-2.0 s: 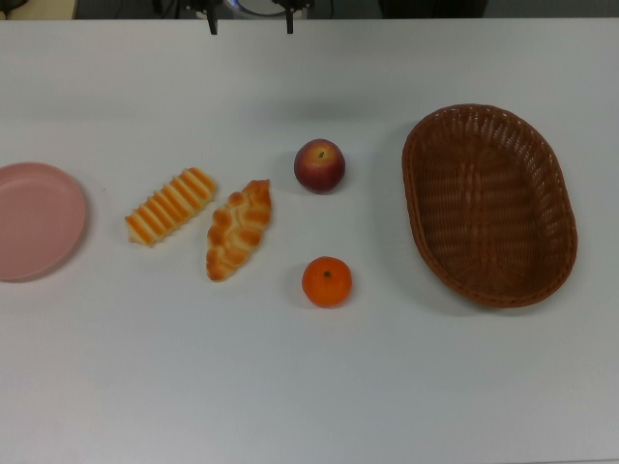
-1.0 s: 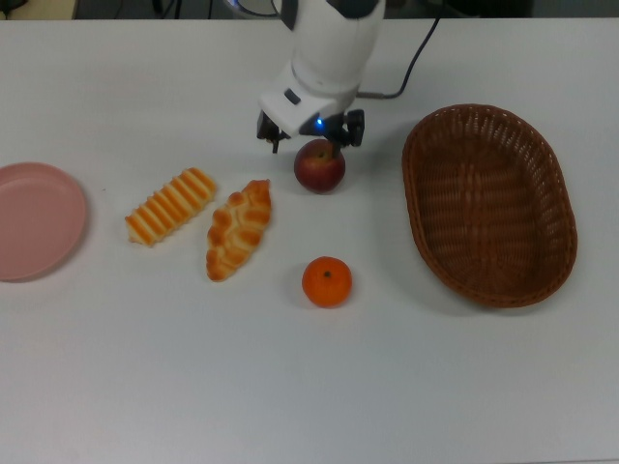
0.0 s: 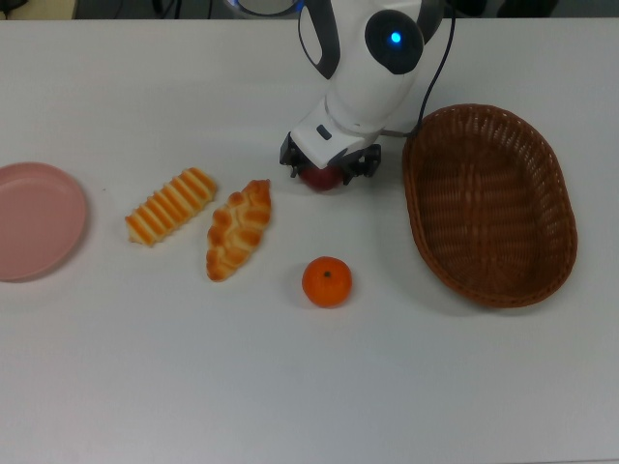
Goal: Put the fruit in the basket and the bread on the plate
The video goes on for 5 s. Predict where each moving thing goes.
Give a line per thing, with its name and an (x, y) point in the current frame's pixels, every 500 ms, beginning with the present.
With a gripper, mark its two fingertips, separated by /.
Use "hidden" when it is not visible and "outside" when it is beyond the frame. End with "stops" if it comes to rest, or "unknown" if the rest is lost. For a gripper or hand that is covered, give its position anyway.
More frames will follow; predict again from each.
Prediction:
red apple: (321, 165) (353, 148) (417, 157) (453, 180) (459, 193) stops
braided bread: (238, 229) (238, 229) (238, 229) (238, 229) (238, 229) (238, 229) (238, 229) (233, 231) (196, 238) (92, 221) (34, 211)
gripper: (299, 174)/(347, 181) (326, 155)/(383, 164) (434, 140)/(485, 145) (424, 147)/(479, 153) (290, 163)/(345, 190) (243, 211)/(286, 248) (229, 208)/(269, 244) (221, 217)/(263, 248) (202, 235)/(226, 255) (77, 211)/(90, 226) (7, 203)/(17, 216)

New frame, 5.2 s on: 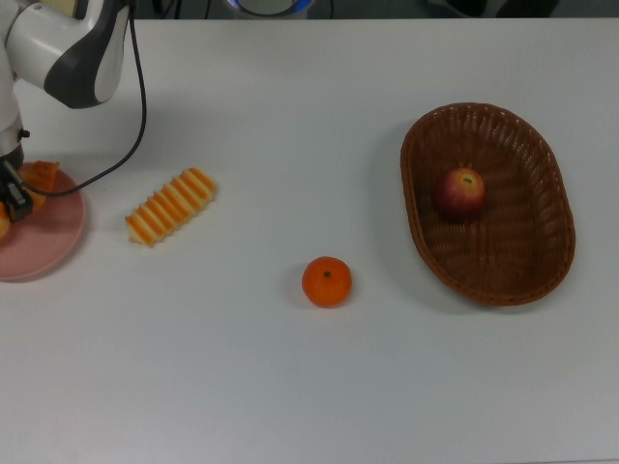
orange: (327, 281) (327, 281) (327, 281) (327, 281) (327, 281) (327, 281) (327, 281) (328, 282) (334, 286) (407, 230) (452, 203)
gripper: (2, 200)/(17, 220) outside/(18, 225) outside/(28, 226) (178, 210)/(234, 237) (272, 223)/(329, 244) (297, 235)/(353, 256) (309, 257)/(365, 276) (313, 271)/(367, 289) (317, 280)/(362, 297) (367, 211)/(420, 226) (437, 191)/(485, 202)

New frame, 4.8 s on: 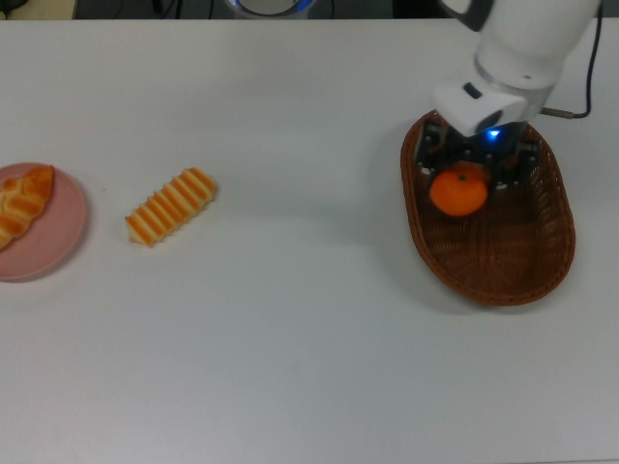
orange: (458, 188) (456, 224) (475, 262) stops
ridged bread: (171, 207) (171, 207) (171, 207) (171, 207) (171, 207) (171, 207) (154, 206) (103, 209) (59, 210) (27, 208) (28, 227)
gripper: (435, 183)/(487, 193) (425, 200)/(481, 215) (401, 200)/(461, 221) (212, 174)/(260, 211) (177, 178)/(221, 212) (164, 190)/(205, 222) (158, 196)/(194, 223) (105, 212)/(118, 223) (46, 209)/(56, 220) (24, 210)/(42, 231) outside/(36, 230)

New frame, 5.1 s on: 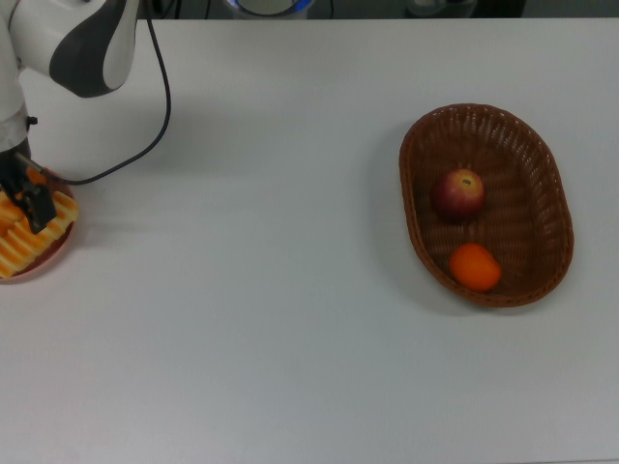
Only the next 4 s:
gripper: outside/(40, 231) (113, 90)/(178, 112) (213, 45)/(284, 53) (208, 46)/(279, 53) (207, 46)/(278, 53) (204, 46)/(275, 53) (194, 45)/(265, 53) (186, 43)/(257, 53) (184, 49)/(255, 59)

